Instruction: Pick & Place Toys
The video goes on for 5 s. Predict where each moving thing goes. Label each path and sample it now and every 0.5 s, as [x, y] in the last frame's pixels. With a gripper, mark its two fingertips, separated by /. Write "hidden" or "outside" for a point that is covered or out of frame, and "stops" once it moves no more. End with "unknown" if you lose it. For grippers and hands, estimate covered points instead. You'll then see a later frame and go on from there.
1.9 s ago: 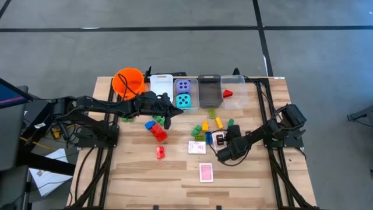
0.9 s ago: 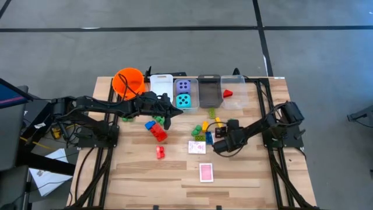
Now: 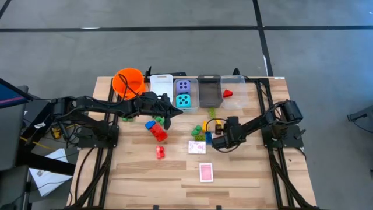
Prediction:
robot's right gripper: [229, 123]/[232, 123] [229, 109]/[232, 109] [239, 91]/[242, 90] [229, 87]/[232, 86] [234, 83]/[239, 82] [229, 85]/[238, 81] [218, 113]/[227, 107] [225, 123]/[234, 119] [217, 124]/[225, 119] [216, 127]/[224, 123] [216, 125]/[222, 122]

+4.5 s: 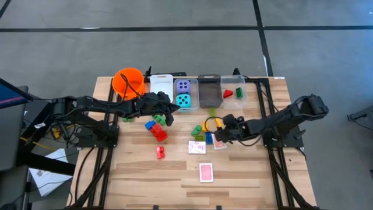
yellow block: [219, 122] [219, 122] [217, 121] hidden hidden hidden hidden [230, 100] stops
robot's left gripper: [180, 107]/[180, 107] [180, 108]/[180, 108] [180, 108]/[180, 108] [180, 110]/[180, 110] [180, 111]/[180, 111] [180, 111]/[180, 111] [179, 111]/[179, 111] [181, 109]/[181, 109] [185, 103]/[185, 103] [185, 118]/[185, 118] [184, 137]/[184, 137]
robot's right gripper: [217, 127]/[224, 122] [215, 126]/[222, 122] [216, 123]/[219, 121] [219, 115]/[222, 113] [236, 95]/[240, 93] [239, 89]/[245, 88] [229, 99]/[238, 95] [218, 127]/[227, 122] [212, 139]/[222, 136] [208, 150]/[218, 147] [214, 156]/[223, 153]

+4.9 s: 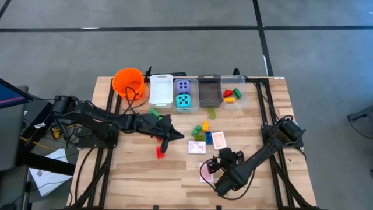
robot's right gripper: [214, 156]/[223, 153] [215, 157]/[224, 154] [212, 155]/[222, 151] [211, 157]/[220, 152] [209, 157]/[218, 152] [204, 161]/[217, 153] [210, 156]/[224, 149] [210, 154]/[224, 150] [214, 153]/[228, 149] [215, 150]/[229, 148] [214, 149]/[228, 147]

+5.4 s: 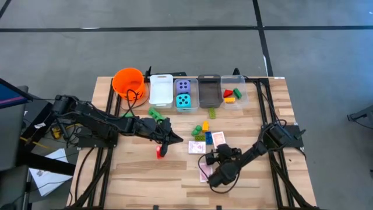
red-backed card deck: [219, 140] [219, 140] [219, 140] [218, 137] [218, 123] [214, 97] [210, 79] [206, 77] hidden hidden [209, 95]
robot's left gripper: [183, 141]/[183, 141] [183, 141]/[183, 141] [183, 141]/[183, 141] [183, 141]/[183, 141] [182, 143]/[182, 143] [180, 145]/[180, 145] [169, 131]/[169, 131] [163, 130]/[163, 130] [163, 130]/[163, 130] [164, 130]/[164, 130] [169, 129]/[169, 129]
robot's right gripper: [212, 149]/[226, 146] [212, 148]/[226, 145] [214, 145]/[227, 144] [216, 145]/[227, 144] [213, 130]/[225, 128] [214, 97]/[225, 96] [200, 82]/[210, 80] [202, 86]/[212, 83] [202, 94]/[214, 89] [205, 94]/[216, 88] [214, 132]/[224, 121]

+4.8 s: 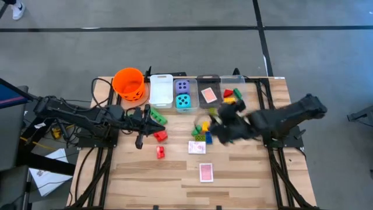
robot's left gripper: [165, 128]/[165, 128] [180, 134]/[180, 134] [189, 141]/[189, 141] [192, 142]/[192, 142] stops
robot's right gripper: [209, 114]/[220, 104] [215, 153]/[224, 141] [210, 159]/[220, 149] [200, 166]/[208, 156] [200, 183]/[202, 169] [210, 169]/[213, 157] [210, 168]/[211, 157] [205, 168]/[207, 156] stops

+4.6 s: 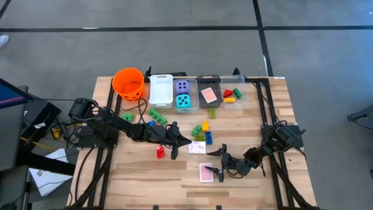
robot's left gripper: [192, 142]/[192, 142] [192, 142]/[192, 142] [191, 143]/[191, 143] [189, 144]/[189, 144] [187, 140]/[187, 140] [189, 136]/[189, 136] [190, 137]/[190, 141] [195, 137]/[196, 147] [195, 136]/[196, 145] [189, 137]/[191, 146] [189, 134]/[191, 143]
robot's right gripper: [205, 166]/[207, 154] [204, 166]/[206, 154] [204, 166]/[206, 154] [204, 166]/[206, 154] [204, 165]/[206, 153] [203, 162]/[205, 151] [202, 163]/[204, 152] [203, 165]/[204, 153] [202, 166]/[203, 155] [205, 149]/[210, 141] [205, 148]/[211, 139]

